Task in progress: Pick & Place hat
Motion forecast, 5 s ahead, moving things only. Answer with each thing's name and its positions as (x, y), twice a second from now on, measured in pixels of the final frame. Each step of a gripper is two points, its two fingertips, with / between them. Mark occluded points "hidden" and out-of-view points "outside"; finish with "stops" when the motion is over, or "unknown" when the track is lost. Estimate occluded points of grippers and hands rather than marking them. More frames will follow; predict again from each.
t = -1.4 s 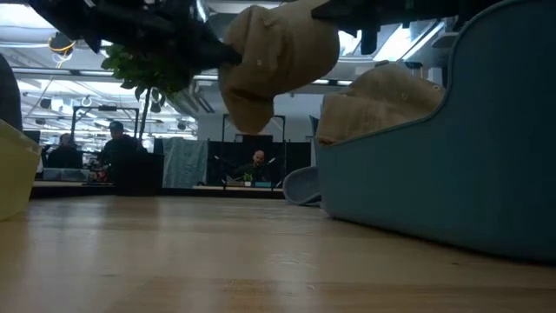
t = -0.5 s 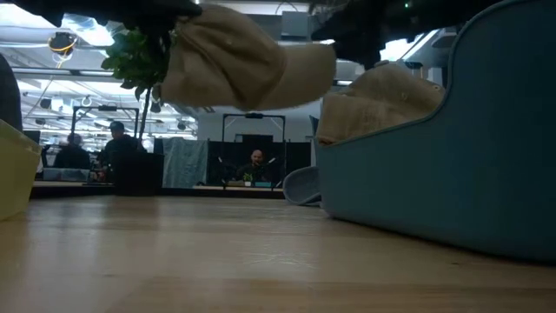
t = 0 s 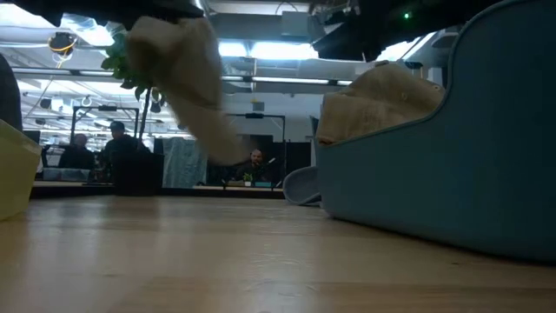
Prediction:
tan baseball cap: (185, 80) (204, 73) (223, 67) (235, 61) (237, 56) (235, 45) (254, 17) (346, 4) (382, 21) (406, 47) (405, 62)
robot's left gripper: (204, 19)/(203, 16) (214, 15)/(214, 13) outside outside outside outside outside outside outside outside outside
robot's right gripper: (313, 46)/(318, 53) (301, 4)/(304, 21) outside/(253, 18) outside/(246, 18) (245, 5)/(245, 8) outside outside outside outside (433, 5)/(433, 6) (441, 53)/(442, 54)

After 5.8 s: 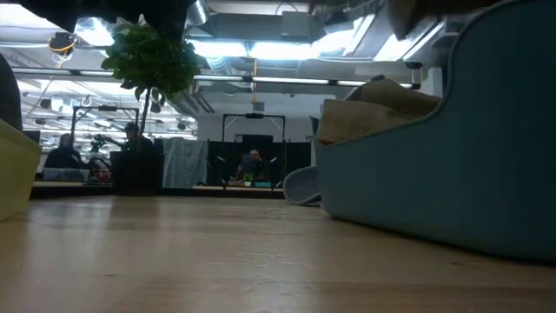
tan baseball cap: (439, 4) (443, 4) (434, 39) (424, 75) (412, 85) (407, 90) (408, 90) (414, 82) (419, 76) stops
robot's left gripper: outside outside outside outside outside outside outside outside (203, 8)/outside (203, 30)/(193, 20) (207, 39)/(199, 29)
robot's right gripper: outside outside outside (427, 62)/(428, 63) (407, 61)/(408, 62) (427, 67)/(430, 69) (413, 37)/(431, 68) (357, 19)/(367, 30) (356, 103)/(366, 99) (345, 141)/(355, 134) (368, 159)/(377, 150)

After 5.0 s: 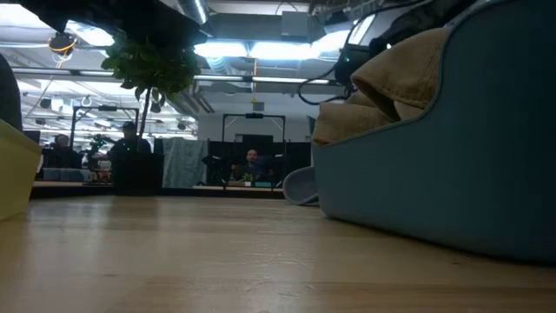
gray baseball cap: (320, 184) (320, 184) (315, 170) (307, 145) (301, 90) (295, 35) (314, 33) (333, 31) (303, 40) (240, 57) (190, 68)
robot's left gripper: (207, 39)/(199, 29) (207, 39)/(200, 29) (207, 39)/(200, 30) (205, 19)/(199, 11) (205, 15)/(199, 9) outside/(220, 1) outside outside outside outside (202, 26)/(203, 26)
robot's right gripper: (370, 161)/(379, 151) (375, 161)/(382, 155) (348, 136)/(348, 136) (317, 85)/(318, 84) (302, 1)/(301, 1) outside outside outside outside outside outside/(297, 11)

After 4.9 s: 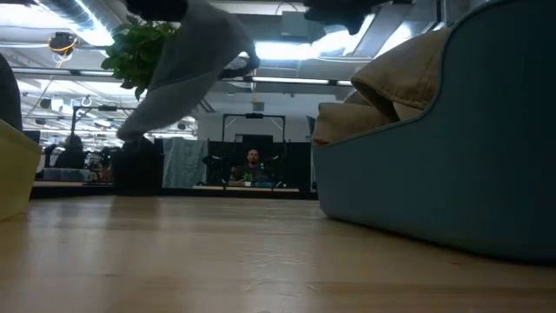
gray baseball cap: (189, 70) (191, 60) (192, 51) (196, 43) (205, 37) (211, 32) (214, 28) (217, 24) (149, 30) hidden hidden
robot's left gripper: (202, 20)/(202, 20) (220, 29)/(221, 29) (234, 20)/(234, 19) outside outside outside outside outside outside outside outside
robot's right gripper: (304, 3)/(305, 16) outside (256, 31)/(263, 35) (263, 36)/(269, 41) outside outside outside outside outside outside outside

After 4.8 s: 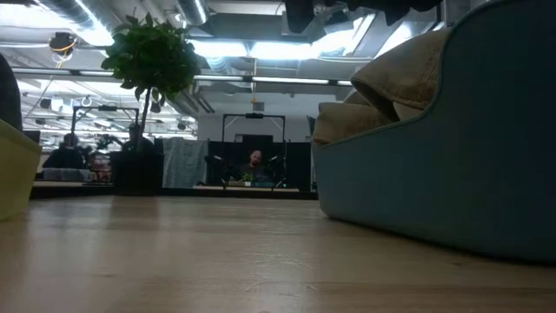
gray baseball cap: hidden hidden hidden (13, 50) (8, 78) (4, 94) stops
robot's left gripper: outside outside outside outside outside outside outside outside (43, 3)/outside outside outside
robot's right gripper: outside outside outside outside outside outside outside outside outside/(286, 12) (341, 83)/(351, 94) (387, 117)/(401, 122)

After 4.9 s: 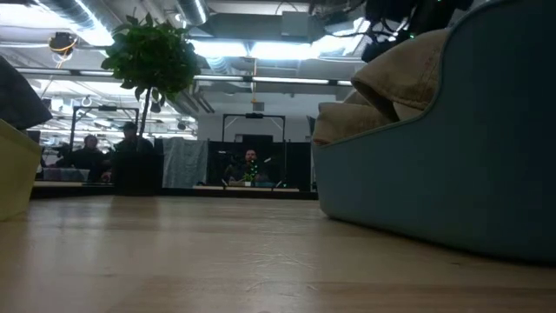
gray baseball cap: hidden hidden hidden hidden hidden (352, 182) (328, 173) (311, 156) (302, 127) (294, 99) (288, 82)
robot's left gripper: outside (208, 5)/outside (250, 35)/(248, 26) (257, 34)/(256, 28) (259, 48)/(260, 42) (251, 29)/(251, 22) (248, 40)/(248, 33) (247, 41)/(247, 34) (252, 23)/(251, 16) (262, 26)/(262, 22) (256, 64)/(257, 53)
robot's right gripper: (377, 113)/(391, 118) (419, 127)/(430, 128) (436, 128)/(440, 129) (485, 169)/(483, 165) (484, 178)/(479, 174) (456, 169)/(453, 167) (447, 164)/(447, 164) (363, 100)/(363, 100) (329, 46)/(329, 47) (307, 21)/(307, 21) outside

